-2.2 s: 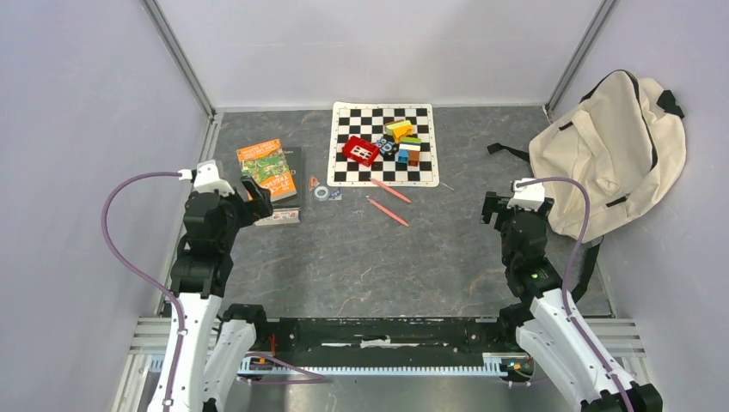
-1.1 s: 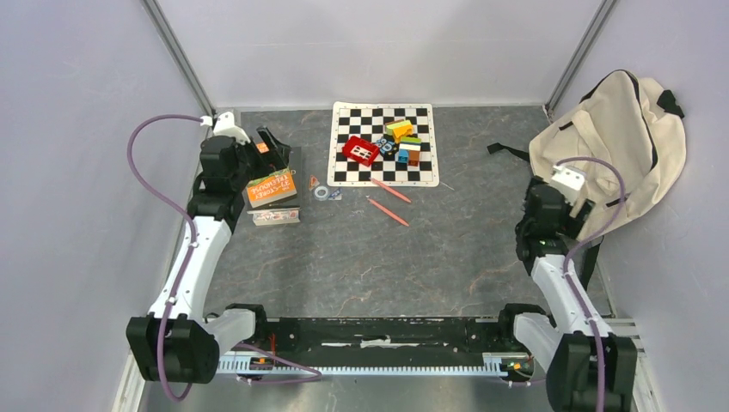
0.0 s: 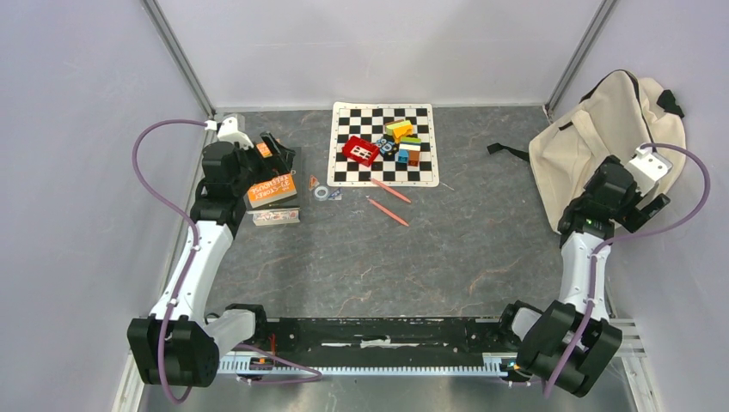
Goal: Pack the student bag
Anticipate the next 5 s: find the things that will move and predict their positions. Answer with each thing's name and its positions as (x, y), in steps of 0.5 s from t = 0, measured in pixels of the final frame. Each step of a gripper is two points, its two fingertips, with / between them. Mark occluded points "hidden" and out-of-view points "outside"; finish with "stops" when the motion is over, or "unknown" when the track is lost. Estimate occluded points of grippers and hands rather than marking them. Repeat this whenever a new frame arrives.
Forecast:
beige backpack: (607, 157) (600, 153) (589, 148) (532, 143) (489, 157) (487, 175) (471, 182) (450, 212) (438, 250) (434, 256) (434, 255)
robot's left gripper: (266, 159)/(293, 151) (267, 159)/(294, 152) (268, 159)/(295, 152) (280, 160)/(306, 155) (334, 166)/(354, 174) (356, 179)/(373, 203) (360, 183)/(376, 206) (334, 171)/(358, 188) (333, 174)/(359, 186) (345, 182)/(370, 195) (351, 208)/(377, 216)
robot's right gripper: (618, 185)/(650, 211) (639, 183)/(663, 202) (634, 171)/(634, 171) (571, 128)/(571, 128) (528, 105)/(528, 105) (521, 113)/(521, 113) (489, 138)/(489, 138) (448, 160)/(448, 160) (418, 198)/(418, 197) (433, 186)/(465, 174) (485, 215)/(520, 216)

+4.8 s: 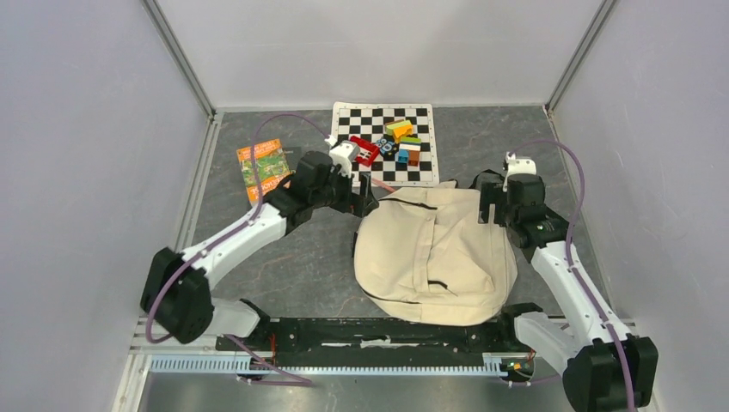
beige backpack: (434, 255) (434, 255) (434, 255) (430, 237) (429, 243) stops
robot's left gripper: (352, 194)/(378, 204) (348, 213)/(372, 219) (367, 223)/(367, 223) (358, 229)/(358, 229) (332, 248)/(360, 249) (327, 208)/(354, 204) (337, 201)/(362, 198) (344, 212)/(362, 209) (355, 221)/(364, 220) (363, 222)/(363, 222) (366, 219)/(366, 219)
robot's right gripper: (485, 208)/(520, 209) (481, 216)/(514, 217) (490, 222)/(491, 222) (471, 185)/(471, 185) (456, 183)/(478, 182) (421, 160)/(443, 161) (391, 189)/(407, 191) (397, 195)/(410, 197) (397, 202)/(405, 204) (393, 198)/(393, 198) (379, 204)/(379, 204)

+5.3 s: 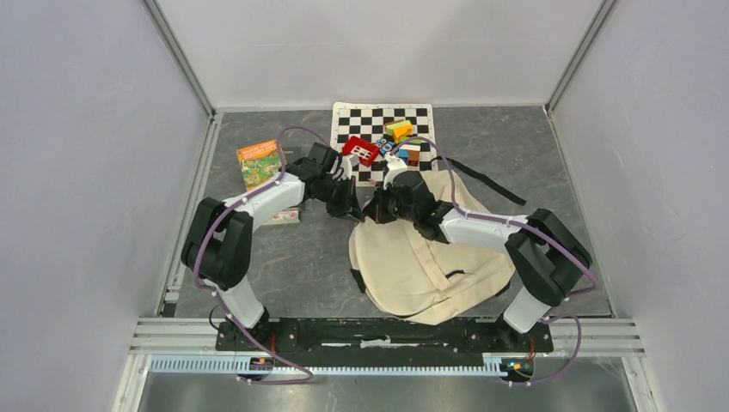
beige backpack: (429, 248) (427, 250) (424, 251) (422, 253) (420, 255) stops
robot's left gripper: (364, 221)/(364, 221) (349, 213)/(362, 213) (337, 198)/(360, 198) (337, 211)/(361, 212) (348, 222)/(358, 222) (356, 222)/(356, 222) (354, 221)/(354, 221) (352, 221)/(352, 221) (328, 208)/(352, 208) (323, 250)/(345, 251) (346, 250)/(347, 250)
robot's right gripper: (364, 210)/(364, 210) (361, 205)/(361, 205) (351, 222)/(351, 222) (348, 225)/(348, 225) (348, 224)/(348, 224) (342, 227)/(342, 227) (331, 248)/(331, 248) (329, 260)/(329, 260) (335, 266)/(335, 266) stops

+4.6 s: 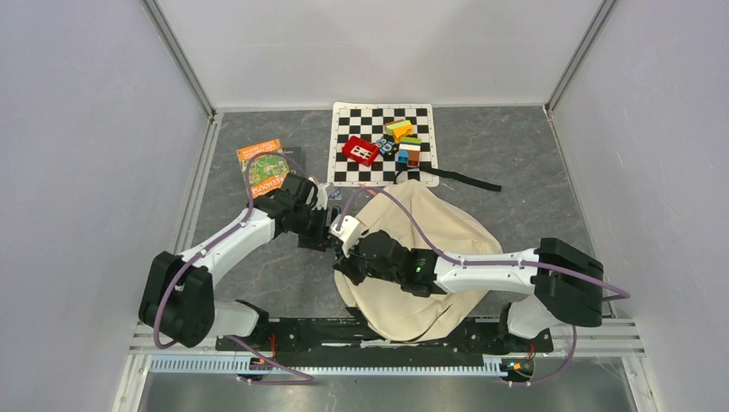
beige backpack: (417, 261) (417, 259) (416, 243) (416, 241) (416, 241) (417, 241) (417, 241) (411, 235) (407, 230) stops
robot's left gripper: (326, 249)/(346, 250) (349, 243)/(349, 243) (360, 204)/(360, 204) (344, 196)/(366, 196) (331, 231)/(356, 229) (346, 246)/(359, 244) (355, 245)/(355, 245) (352, 228)/(352, 228) (347, 207)/(347, 207) (328, 234)/(350, 231) (341, 260)/(356, 257)
robot's right gripper: (334, 264)/(334, 264) (336, 264)/(336, 264) (343, 261)/(343, 261) (348, 265)/(348, 265) (346, 263)/(346, 263) (348, 265)/(348, 265) (348, 265)/(348, 265) (354, 268)/(354, 268) (363, 279)/(363, 279) (359, 280)/(359, 280) (353, 277)/(353, 277)

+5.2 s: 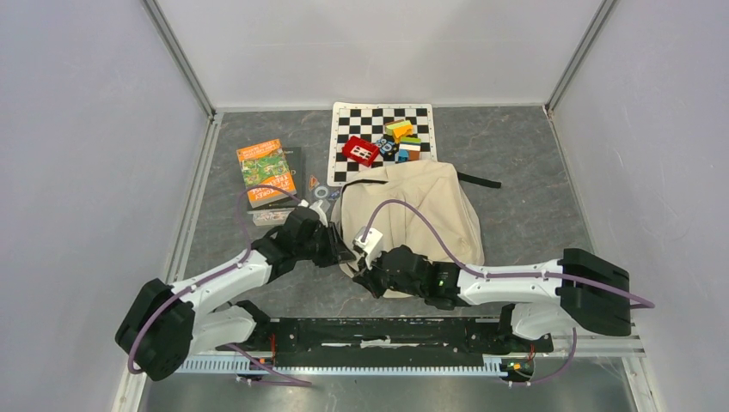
robot's left gripper: (350, 258)/(354, 257) (349, 252)/(349, 252) (340, 241)/(340, 241) (324, 233)/(341, 229) (330, 260)/(352, 256) (341, 259)/(346, 257) (344, 258)/(344, 258) (339, 253)/(339, 253) (339, 249)/(339, 249) (323, 208)/(347, 206) (298, 199)/(326, 195)
robot's right gripper: (353, 277)/(353, 277) (371, 266)/(371, 266) (380, 274)/(380, 274) (385, 273)/(385, 273) (371, 267)/(371, 267) (370, 267)/(370, 267) (381, 261)/(381, 261) (393, 270)/(393, 270) (406, 267)/(406, 267) (426, 258)/(448, 247) (367, 253)/(386, 239)

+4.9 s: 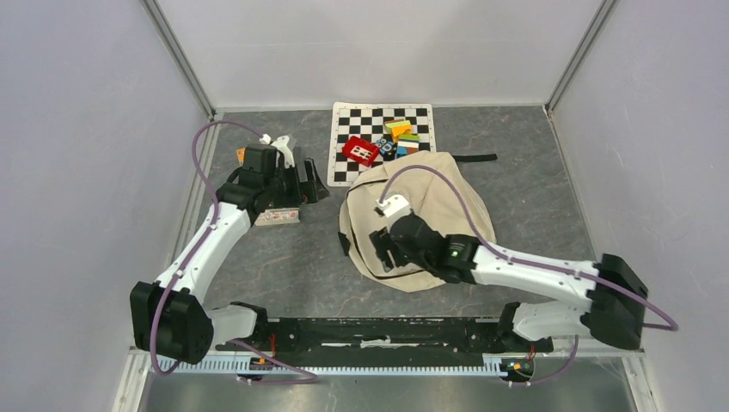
robot's left gripper: (301, 198)/(328, 194) (296, 199)/(324, 195) (296, 199)/(323, 195) (296, 201)/(324, 196) (307, 210)/(335, 207) (353, 235)/(357, 234) (350, 237)/(350, 237) (339, 238)/(359, 236) (314, 211)/(343, 207) (339, 211)/(364, 210) (365, 222)/(387, 220)
robot's right gripper: (378, 253)/(399, 238) (351, 245)/(362, 237) (356, 241)/(364, 235) (362, 240)/(367, 236) (377, 233)/(377, 233) (408, 221)/(408, 221) (474, 210)/(474, 210) (470, 214)/(482, 212) (450, 212)/(481, 205) (412, 215)/(439, 202) (404, 222)/(431, 208)

